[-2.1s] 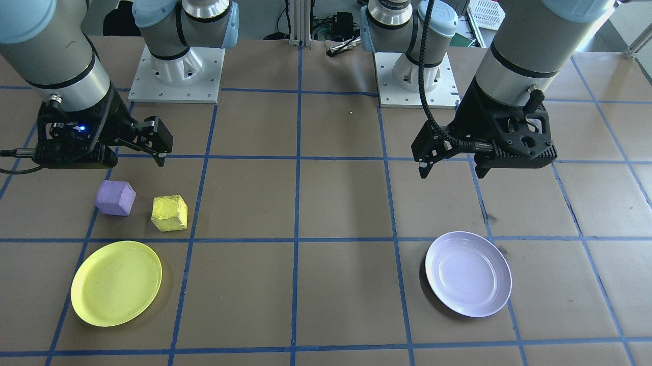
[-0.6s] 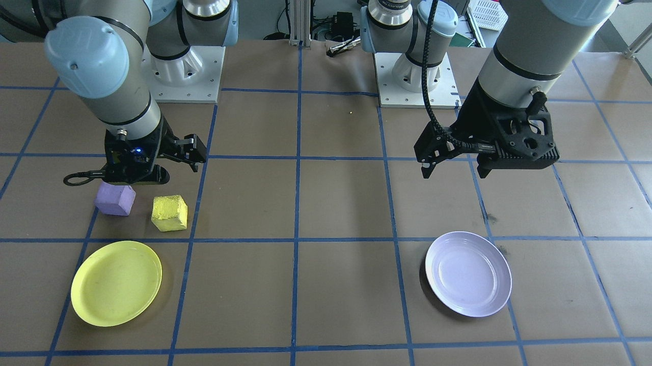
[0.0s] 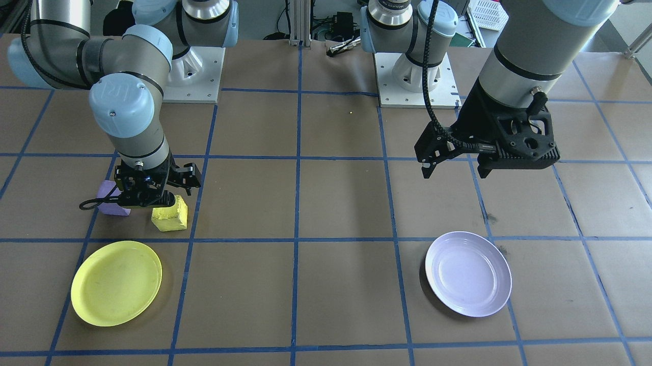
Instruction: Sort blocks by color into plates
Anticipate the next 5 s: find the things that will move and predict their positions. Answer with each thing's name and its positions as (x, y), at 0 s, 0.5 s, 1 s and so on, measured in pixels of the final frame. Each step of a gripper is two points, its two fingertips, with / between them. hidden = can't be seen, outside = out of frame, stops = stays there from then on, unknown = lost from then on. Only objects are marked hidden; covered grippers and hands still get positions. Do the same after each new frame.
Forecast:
yellow block: (169, 212) (169, 212) (164, 218) (147, 239) (132, 257) (121, 271) (112, 283) stops
purple block: (115, 197) (115, 197) (115, 197) (115, 197) (115, 197) (115, 197) (115, 197) (115, 197) (115, 197) (124, 194) (145, 187)
left gripper: (189, 195)/(196, 186) (186, 209)/(191, 199) (178, 224)/(183, 212) (161, 241)/(166, 228) (146, 255)/(150, 242) (133, 264)/(137, 253) (123, 269)/(126, 259) (127, 241)/(129, 232) (130, 213)/(132, 204) (141, 195)/(142, 186) (160, 189)/(161, 180)

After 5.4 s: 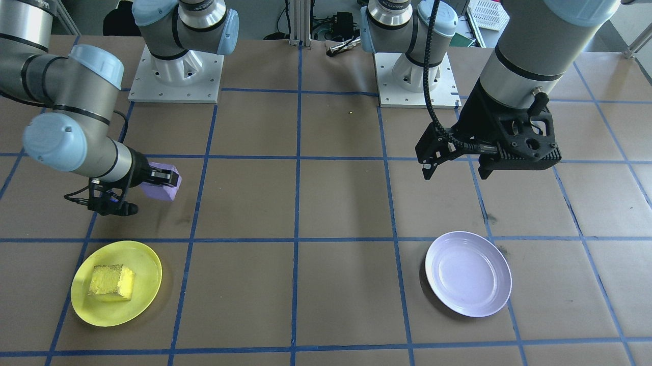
purple block: (161, 182) (220, 183) (279, 185) (334, 186) (335, 193) (336, 197) stops
left gripper: (174, 184)/(176, 175) (234, 184)/(237, 173) (294, 183)/(298, 172) (348, 183)/(353, 171) (326, 191)/(332, 179) (291, 184)/(298, 172) (232, 152)/(239, 139) (197, 132)/(204, 118) (197, 130)/(204, 116) stops
right gripper: (428, 180)/(421, 163) (431, 181)/(424, 164) (435, 183)/(428, 166) (438, 184)/(430, 168) (430, 184)/(423, 168) (410, 182)/(404, 168) (365, 178)/(360, 165) (335, 178)/(332, 167) (328, 185)/(325, 174) (321, 193)/(319, 181) (319, 197)/(317, 184)

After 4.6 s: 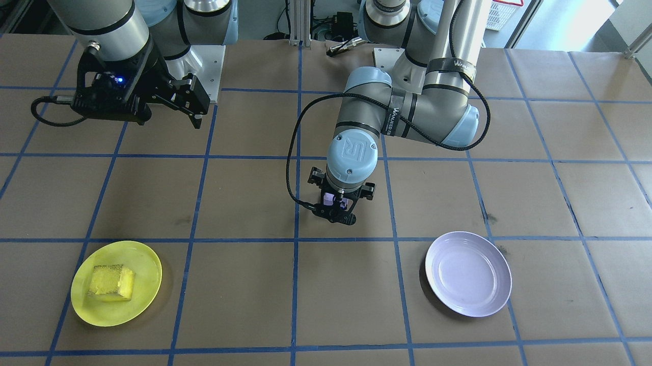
purple block: (336, 197) (336, 199) (335, 201) (358, 206) (426, 219) (439, 238) (452, 257) (463, 275) (465, 284) stops
right gripper: (319, 195)/(317, 183) (319, 197)/(316, 185) (319, 199)/(316, 187) (340, 204)/(336, 192) (402, 218)/(397, 206) (420, 231)/(416, 219) (437, 245)/(435, 233) (452, 254)/(451, 242) (451, 239)/(448, 227) (436, 211)/(430, 198) (418, 187)/(411, 172)

